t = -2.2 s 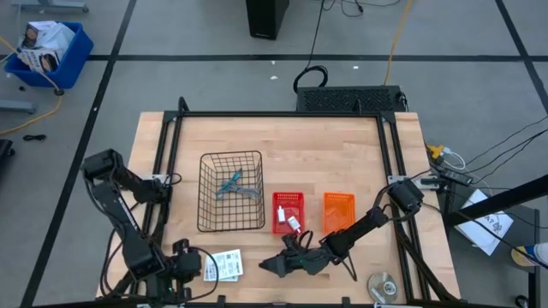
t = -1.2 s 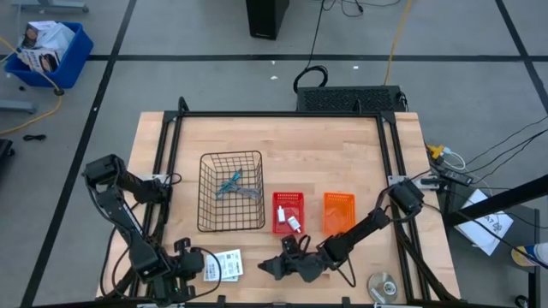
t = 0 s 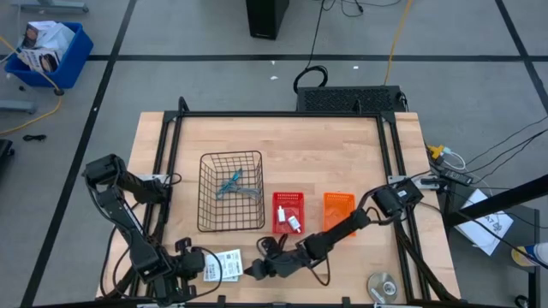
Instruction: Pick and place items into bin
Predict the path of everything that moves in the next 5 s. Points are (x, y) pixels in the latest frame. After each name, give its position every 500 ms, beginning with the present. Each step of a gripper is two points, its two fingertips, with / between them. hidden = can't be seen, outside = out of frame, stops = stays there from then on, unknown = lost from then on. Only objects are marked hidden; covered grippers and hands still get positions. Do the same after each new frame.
robot's left gripper: (203, 271)/(203, 271) (203, 272)/(203, 273) (205, 272)/(205, 273) (206, 271)/(206, 272) (208, 271)/(208, 271) (210, 271)/(210, 272) (210, 273)/(210, 273) stops
robot's right gripper: (244, 272)/(249, 270) (243, 270)/(248, 269) (241, 267)/(248, 266) (241, 267)/(247, 266) (235, 275)/(241, 274) (244, 283)/(251, 281) (247, 280)/(255, 277) (240, 275)/(248, 273) (234, 276)/(239, 272) (246, 279)/(253, 276) (251, 278)/(259, 274)

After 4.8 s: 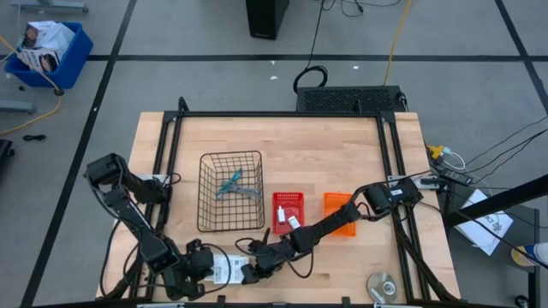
white printed packet: (230, 269) (230, 269) (230, 269) (231, 269) (232, 267) (233, 266) (245, 259) (275, 237) (304, 215) (322, 207) (334, 205)
robot's left gripper: (214, 274)/(214, 274) (213, 275)/(213, 275) (213, 275)/(213, 276) (215, 275)/(215, 275) (216, 275)/(216, 275) (221, 284)/(220, 286) (230, 301)/(229, 303) (237, 295)/(236, 297) stops
robot's right gripper: (249, 280)/(256, 277) (247, 275)/(255, 271) (242, 271)/(249, 267) (239, 271)/(244, 268) (237, 271)/(238, 270) (237, 274)/(238, 272) (252, 268)/(252, 265) (290, 237)/(292, 235) (324, 211)/(326, 209) (336, 216)/(338, 214) (346, 213)/(347, 211)

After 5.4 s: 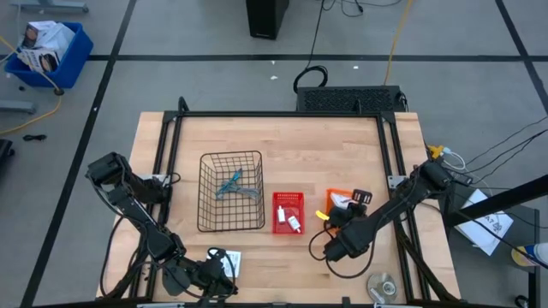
white printed packet: (223, 263) (223, 263) (223, 263) (223, 263) (223, 263) (223, 263) (223, 263) (228, 266) (232, 269) (235, 268) (238, 268)
robot's left gripper: (238, 292)/(238, 294) (239, 291)/(238, 293) (239, 290)/(238, 293) (238, 291)/(237, 293) (220, 291)/(220, 293) (206, 284)/(207, 286) (207, 267)/(207, 268) (210, 267)/(210, 267) (214, 271)/(214, 272) (216, 269)/(216, 269) (219, 272)/(219, 273)
robot's right gripper: (352, 208)/(353, 206) (347, 221)/(349, 214) (354, 229)/(357, 217) (323, 256)/(330, 245) (275, 291)/(274, 281) (266, 289)/(267, 280) (257, 283)/(260, 276) (256, 282)/(258, 275) (256, 276)/(260, 269) (256, 278)/(260, 273) (254, 283)/(260, 277)

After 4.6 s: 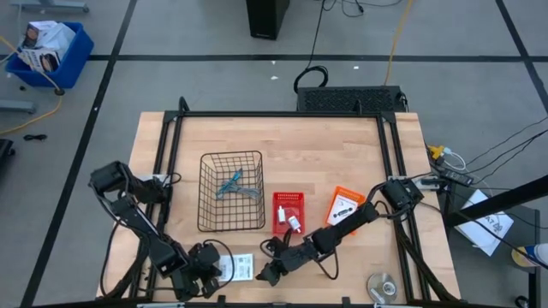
white printed packet: (235, 268) (238, 269) (238, 271) (239, 274) (239, 275) (241, 274) (243, 273) (245, 272) (251, 268) (287, 241) (324, 215)
robot's left gripper: (218, 269)/(218, 269) (219, 272)/(219, 273) (219, 272)/(219, 272) (220, 272)/(220, 273) (220, 273)/(220, 273) (221, 272)/(221, 273) (224, 268)/(224, 268) (227, 272)/(227, 273) (227, 277)/(228, 279) stops
robot's right gripper: (255, 279)/(260, 274) (253, 282)/(260, 277) (251, 278)/(257, 273) (250, 279)/(256, 274) (249, 288)/(254, 283) (264, 284)/(271, 279) (254, 276)/(261, 270) (253, 275)/(256, 272) (250, 283)/(250, 282) (275, 270)/(275, 268) (328, 227)/(329, 225)

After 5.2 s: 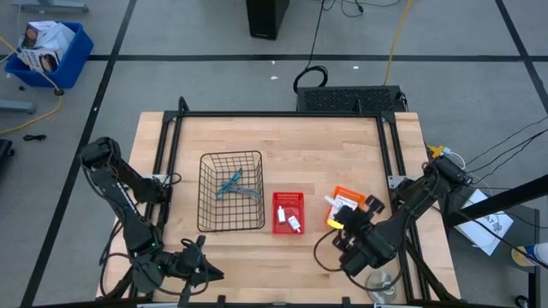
robot's left gripper: (224, 277)/(223, 279) (224, 276)/(224, 278) (224, 276)/(224, 278) (224, 276)/(224, 278) (225, 275)/(225, 277) (226, 274)/(225, 276) (214, 261)/(213, 264) (210, 240)/(209, 242) (200, 225)/(199, 227) (194, 209)/(193, 211) (201, 192)/(201, 193)
robot's right gripper: (345, 214)/(346, 213) (354, 207)/(355, 205) (360, 201)/(361, 199) (351, 213)/(355, 205) (349, 227)/(355, 215) (336, 232)/(342, 221) (296, 260)/(293, 245) (329, 242)/(322, 229) (346, 225)/(339, 211) (362, 217)/(353, 204) (362, 207)/(356, 194)

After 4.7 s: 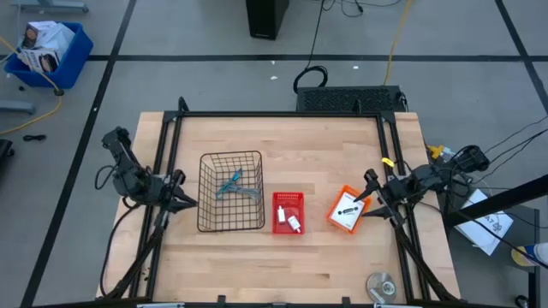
robot's left gripper: (197, 204)/(196, 206) (203, 188)/(202, 190) (208, 197)/(208, 199) (212, 189)/(212, 191) stops
robot's right gripper: (364, 214)/(356, 201) (360, 206)/(354, 193) (355, 211)/(348, 199) (350, 208)/(344, 196) stops

